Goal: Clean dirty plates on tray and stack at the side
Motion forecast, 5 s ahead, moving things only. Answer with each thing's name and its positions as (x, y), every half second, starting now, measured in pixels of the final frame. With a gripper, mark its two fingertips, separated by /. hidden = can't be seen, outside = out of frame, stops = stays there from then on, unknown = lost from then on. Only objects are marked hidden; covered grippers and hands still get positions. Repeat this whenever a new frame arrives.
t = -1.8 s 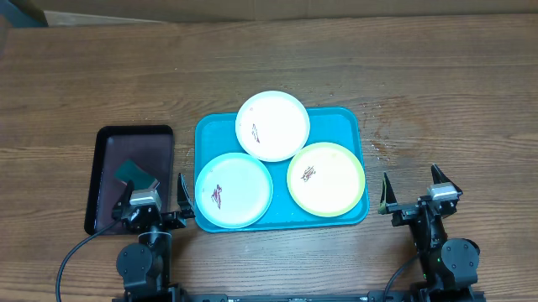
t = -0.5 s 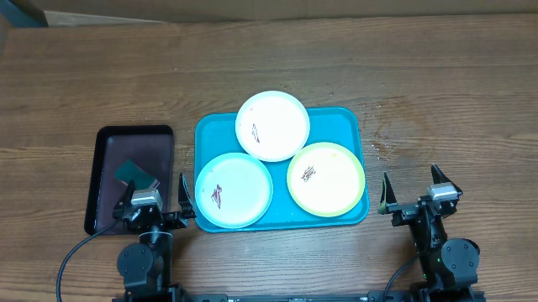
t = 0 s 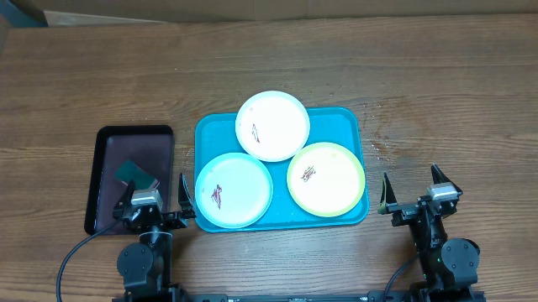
robot's left gripper: (135, 181)/(181, 176) (168, 175)/(206, 179) (166, 164)/(209, 181) (151, 140)/(194, 136) (127, 150)/(164, 131) (130, 187)/(162, 159) (121, 194)/(154, 167) (122, 189)/(146, 169) (124, 194)/(155, 168) (128, 194)/(155, 170) (127, 193)/(150, 172)

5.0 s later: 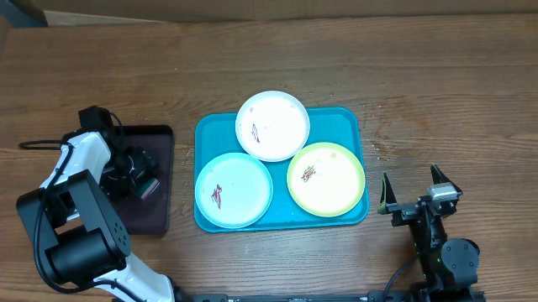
green and pink sponge: (139, 180) (132, 175) (130, 168) (141, 174) (142, 180) (144, 186) (124, 159) (128, 163) (131, 176) (122, 152) (187, 168)
robot's left gripper: (127, 193)/(150, 172) (138, 183)/(139, 183) (125, 162)/(126, 161) (130, 188)/(153, 165) (128, 183)/(141, 169) (138, 181)/(139, 181) (117, 152)/(118, 152) (130, 169)/(131, 168) (121, 165)/(122, 164) (101, 126)/(102, 126) (206, 159)/(207, 158)

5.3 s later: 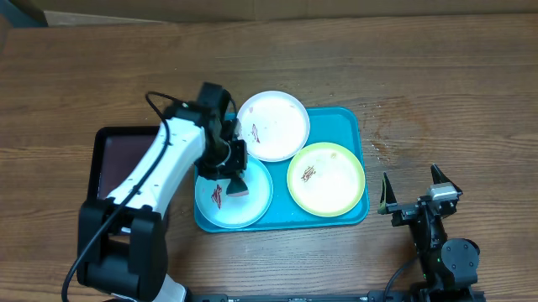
green and pink sponge: (236, 185) (235, 186) (234, 188) (233, 190) (231, 190) (227, 189) stops
robot's left gripper: (239, 175)/(240, 175) (235, 176)/(236, 176) (234, 178)/(235, 178) (233, 181)/(234, 181) (232, 181)/(233, 181) (226, 178)/(227, 178) stops
robot's right gripper: (385, 173)/(431, 166) (385, 173)/(431, 166) (372, 195)/(411, 163) (386, 172)/(430, 147) (342, 131)/(356, 129) (279, 159)/(296, 158) (272, 168)/(281, 167) (271, 175)/(279, 174) (269, 179)/(280, 178) (257, 178)/(270, 176) (263, 184)/(269, 183)

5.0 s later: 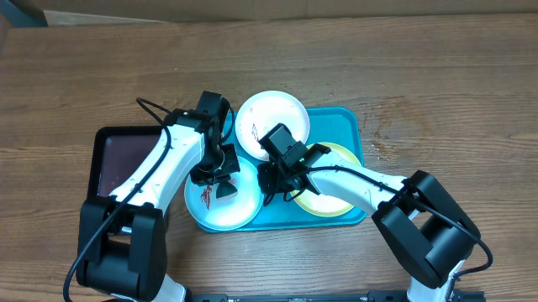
green and pink sponge: (225, 188) (226, 187) (236, 187) (235, 190) (240, 193) (244, 193) (242, 193) (237, 193) (232, 194) (220, 179) (239, 180)
light blue plate: (224, 193) (235, 190) (241, 188) stops
robot's left gripper: (224, 179)/(225, 179) (225, 177)/(226, 177) (235, 178)/(237, 178) (232, 180)/(240, 178) (233, 186)/(242, 184) (237, 184)/(253, 180) (241, 185)/(242, 184) (243, 178)/(244, 177) (221, 190)/(221, 190) (218, 169)/(218, 169) (244, 174)/(244, 174)
robot's right gripper: (263, 184)/(269, 183) (272, 182)/(273, 182) (277, 177)/(279, 177) stops

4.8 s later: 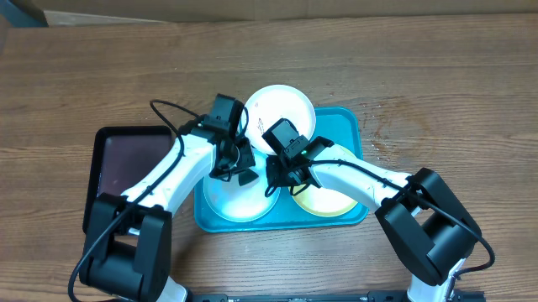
green and pink sponge: (246, 176) (228, 186) (199, 172) (143, 168) (133, 177) stops
light blue plate: (242, 185) (241, 186) (239, 183) (251, 150) (233, 138) (236, 136) (237, 136) (252, 115) (371, 83) (404, 122) (401, 130)
robot's left gripper: (243, 167)/(243, 167) (217, 182)/(217, 182) (193, 163)/(193, 163) (128, 154)/(128, 154) (123, 169)/(124, 169) stops
robot's right gripper: (278, 176)/(281, 175) (278, 176)/(280, 176) (276, 176)/(276, 176) (292, 137)/(292, 137) (262, 128)/(262, 128) (259, 125)/(259, 125) (278, 124)/(278, 124) (299, 118)/(299, 118) (414, 104)/(414, 104) (437, 143)/(437, 143) (415, 139)/(434, 155)

